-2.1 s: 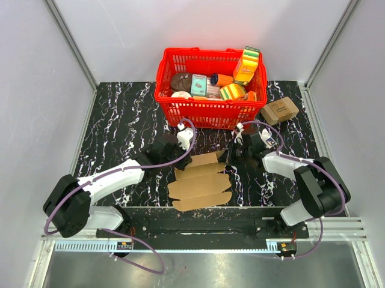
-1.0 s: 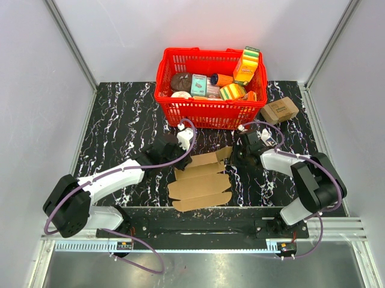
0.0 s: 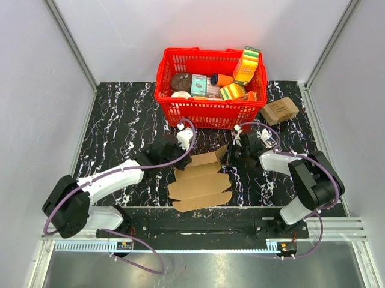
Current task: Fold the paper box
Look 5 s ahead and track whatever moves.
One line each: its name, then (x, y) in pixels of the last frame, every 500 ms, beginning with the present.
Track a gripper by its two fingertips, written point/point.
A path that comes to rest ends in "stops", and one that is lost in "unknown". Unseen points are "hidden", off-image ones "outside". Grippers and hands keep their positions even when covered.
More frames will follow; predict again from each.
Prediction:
right gripper: (221, 161)/(223, 166) (217, 164)/(220, 168) (215, 164)/(218, 169) (214, 164)/(217, 169) (213, 164)/(216, 168) (211, 164)/(213, 168) (215, 163)/(219, 167) (225, 156)/(230, 162) (228, 152)/(233, 160) stops

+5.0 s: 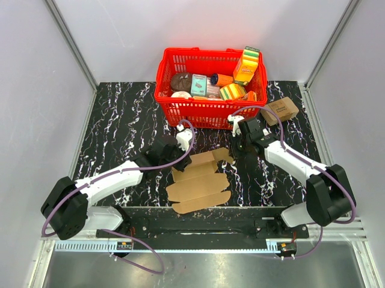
right gripper: (229, 153)/(234, 160) (227, 154)/(232, 160) (226, 155)/(230, 160) (228, 156)/(231, 161) (227, 157)/(230, 162) (225, 158)/(228, 162) (223, 159)/(225, 163) (219, 164)/(220, 168) (216, 166)/(218, 170) (215, 167)/(217, 170) (217, 164)/(219, 168)

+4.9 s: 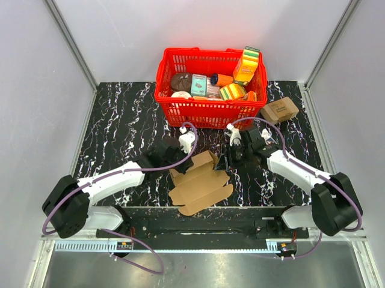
right gripper: (215, 167)/(217, 170) (223, 158)/(226, 163) (228, 155)/(231, 160) (220, 157)/(224, 162) (217, 162)/(220, 166) (215, 166)/(217, 169) (213, 166)/(216, 169) (211, 166)/(215, 169) (209, 165)/(213, 168) (207, 165)/(211, 168) (205, 166)/(209, 168)

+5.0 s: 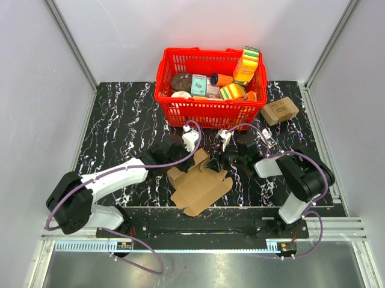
left gripper: (186, 173)/(188, 167) (186, 172)/(188, 167) (187, 172)/(188, 166) (188, 172)/(189, 166) (186, 165)/(191, 157) (181, 163)/(187, 156) (175, 161)/(183, 154) (172, 160)/(181, 153) (177, 163)/(186, 155) stops

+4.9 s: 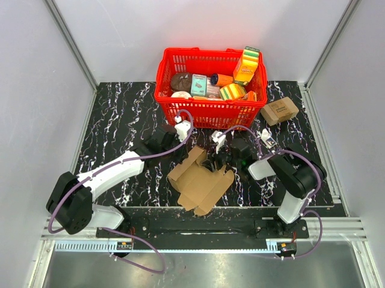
left gripper: (179, 164)/(188, 155) (180, 164)/(188, 156) (180, 164)/(188, 157) (180, 164)/(188, 157) (180, 164)/(188, 157) (180, 164)/(189, 156) (180, 164)/(189, 156) (179, 164)/(187, 157) (171, 163)/(179, 155) (178, 167)/(187, 157) (185, 172)/(196, 159)
right gripper: (201, 164)/(212, 172) (200, 161)/(210, 169) (199, 159)/(209, 166) (200, 157)/(210, 164) (200, 156)/(211, 163) (201, 155)/(211, 163) (201, 155)/(211, 163) (200, 158)/(211, 165) (205, 157)/(215, 166) (221, 157)/(231, 166) (238, 157)/(247, 166)

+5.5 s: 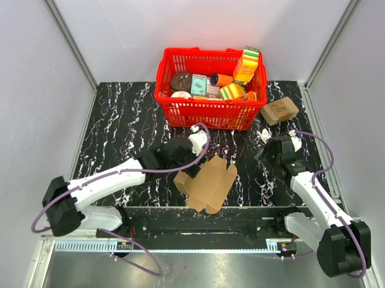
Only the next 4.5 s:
unfolded brown cardboard box: (205, 180) (205, 180) (205, 180) (205, 182) (207, 186) (211, 188) (215, 188) stops
left gripper: (193, 178)/(205, 161) (193, 181)/(206, 170) (194, 184)/(206, 178) (191, 184)/(203, 181) (185, 181)/(194, 179) (186, 177)/(193, 177) stops
right gripper: (255, 157)/(265, 166) (255, 157)/(265, 166) (255, 157)/(265, 166) (257, 155)/(266, 164) (261, 150)/(271, 159) (269, 145)/(276, 154) (270, 141)/(277, 152) (269, 140)/(277, 150) (270, 139)/(277, 148) (271, 139)/(278, 145)

